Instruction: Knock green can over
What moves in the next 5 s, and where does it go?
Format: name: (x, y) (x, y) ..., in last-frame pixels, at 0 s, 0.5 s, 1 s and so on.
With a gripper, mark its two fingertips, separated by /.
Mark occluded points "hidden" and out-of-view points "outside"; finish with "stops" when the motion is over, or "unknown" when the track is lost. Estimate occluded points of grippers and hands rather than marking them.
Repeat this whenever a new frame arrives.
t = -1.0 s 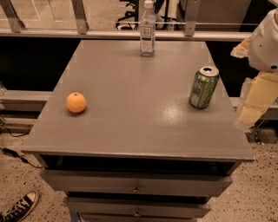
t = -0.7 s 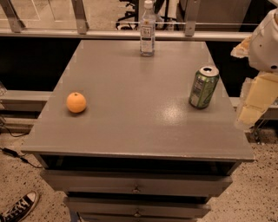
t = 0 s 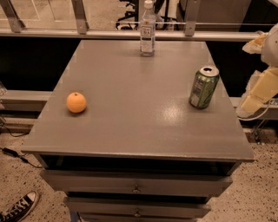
robot gripper: (239, 114)/(243, 49) (229, 112)/(236, 55) (220, 110)/(229, 62) (209, 109)/(220, 67) (198, 110)/(208, 69) (189, 102)/(200, 61) (182, 90)/(195, 50) (186, 90)/(200, 50) (199, 91)/(218, 51) (203, 94)/(222, 56) (199, 103)/(215, 65)

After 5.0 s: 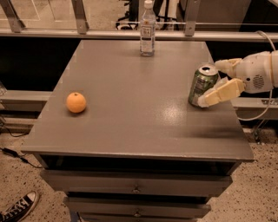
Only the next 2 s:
green soda can: (203, 86) (197, 89) (180, 98) (161, 106) (154, 104)
robot gripper: (199, 103)/(215, 65) (192, 109)/(202, 69) (182, 112)/(188, 69) (177, 115)/(180, 69) (178, 116)/(181, 72)

